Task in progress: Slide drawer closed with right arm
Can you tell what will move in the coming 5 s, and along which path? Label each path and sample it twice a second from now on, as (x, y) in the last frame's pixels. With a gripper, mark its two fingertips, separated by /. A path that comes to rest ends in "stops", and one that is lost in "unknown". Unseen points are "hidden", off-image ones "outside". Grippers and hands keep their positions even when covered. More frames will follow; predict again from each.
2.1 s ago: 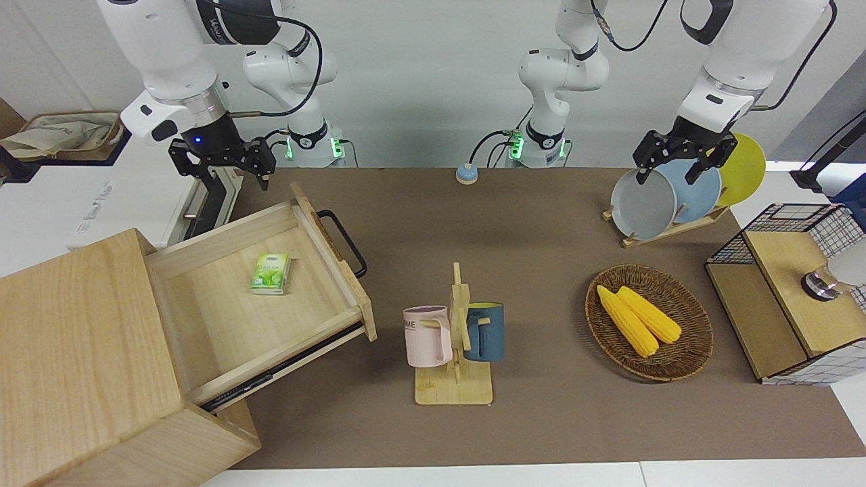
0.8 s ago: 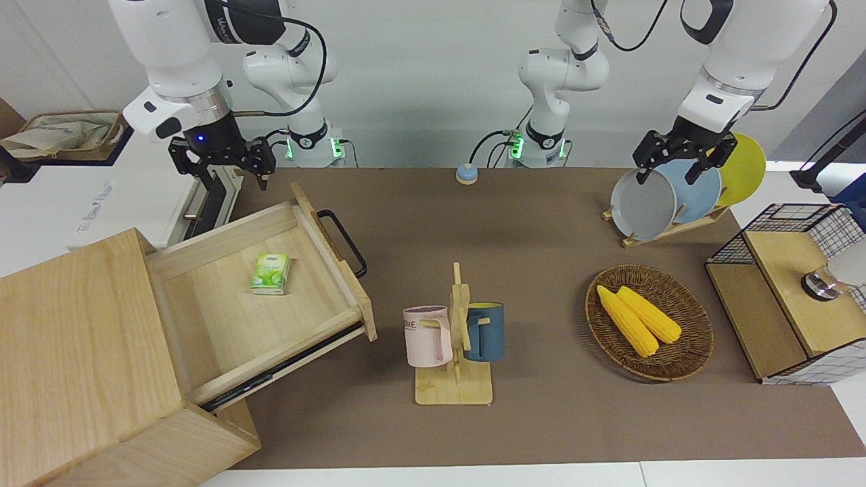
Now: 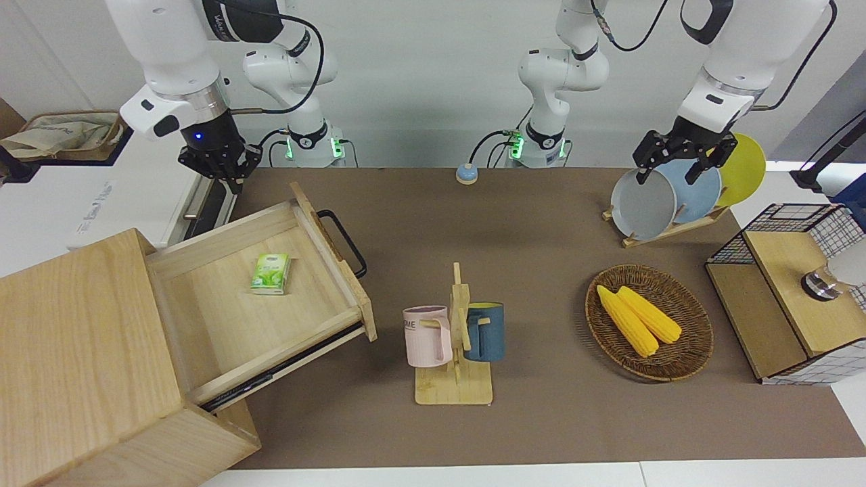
robot's right gripper: (238, 190)/(238, 190) (242, 186)/(242, 186) (254, 173)/(255, 173) (305, 164)/(305, 164) (356, 174)/(356, 174) (382, 200)/(382, 200) (395, 225)/(396, 226) (386, 240)/(386, 240) (370, 249)/(371, 249) (367, 256)/(367, 256) (359, 264)/(359, 265)

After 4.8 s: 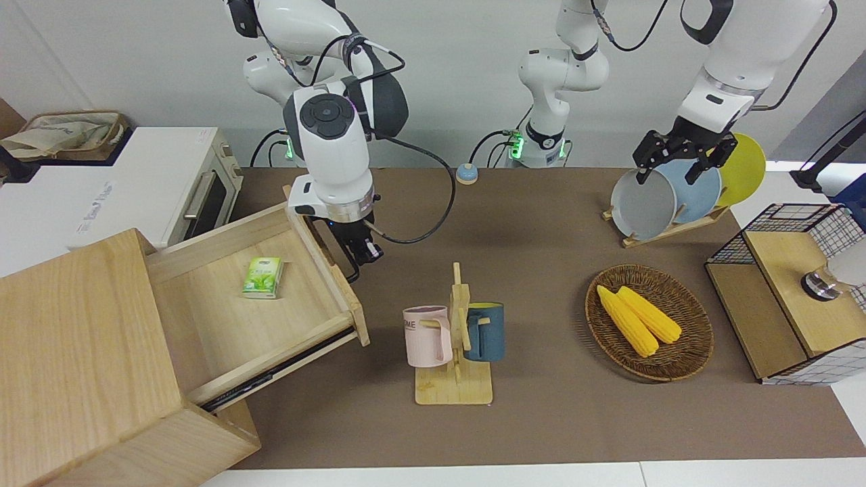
wooden drawer with black handle: (248, 298) (229, 306) (211, 314) (191, 323) (165, 336) (142, 347) (121, 357) (108, 363) stops
small green packet: (262, 277) (244, 285) (225, 294) (204, 303) (177, 316) hidden hidden hidden hidden hidden hidden
robot's right gripper: (361, 261)/(361, 262) (358, 266)/(359, 267) (330, 275)/(331, 275) (309, 281)/(310, 281) (281, 286)/(281, 286) (258, 290)/(258, 290) (238, 292)/(238, 292) (219, 294)/(220, 294) stops

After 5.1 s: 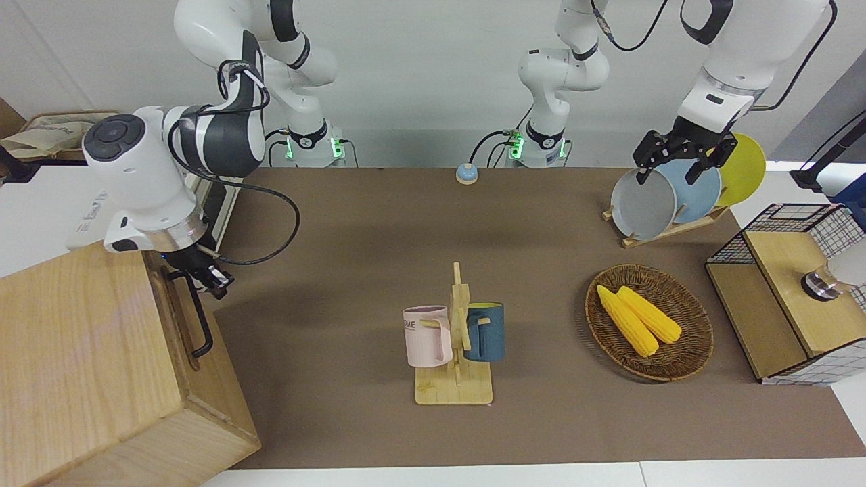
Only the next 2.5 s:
robot's right gripper: (222, 295)/(223, 295) (269, 283)/(269, 283) (283, 237)/(283, 238) (258, 194)/(259, 194) (235, 185)/(244, 185) (214, 179)/(264, 176)

